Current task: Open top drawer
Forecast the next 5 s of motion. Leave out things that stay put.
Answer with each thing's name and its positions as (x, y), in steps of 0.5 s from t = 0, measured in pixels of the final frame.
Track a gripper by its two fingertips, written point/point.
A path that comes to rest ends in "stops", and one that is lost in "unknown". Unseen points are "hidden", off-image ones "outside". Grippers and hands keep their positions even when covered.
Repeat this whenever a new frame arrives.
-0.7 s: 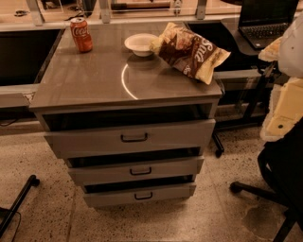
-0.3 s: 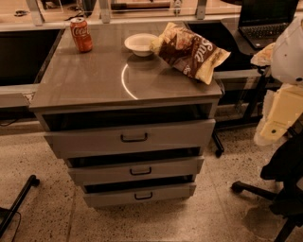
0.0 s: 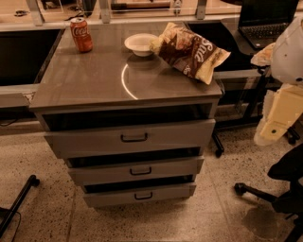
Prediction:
gray top drawer with black handle: (129, 129) (129, 129) (129, 129) (129, 129) (129, 130) (129, 132) (129, 133) (129, 134) (129, 135) (130, 142) (130, 147)
black office chair: (289, 188) (292, 197) (294, 199) stops
robot gripper with yellow fingers: (261, 141)/(252, 61) (244, 152)/(229, 74) (220, 160)/(206, 87) (193, 168)/(183, 99) (159, 168)/(156, 115) (134, 166)/(137, 127) (134, 167)/(136, 128) (142, 167)/(144, 131) (150, 167)/(152, 135) (153, 165)/(156, 149) (156, 171)/(158, 158)

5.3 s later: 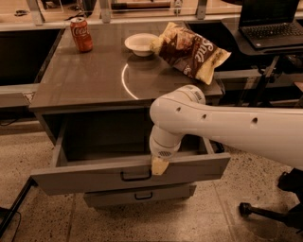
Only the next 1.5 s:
gray top drawer with black handle: (130, 151) (130, 154) (130, 156) (130, 157)
robot gripper with yellow fingers: (157, 174)/(159, 164) (158, 179)/(159, 169) (159, 185)/(160, 173) (159, 186)/(160, 175)

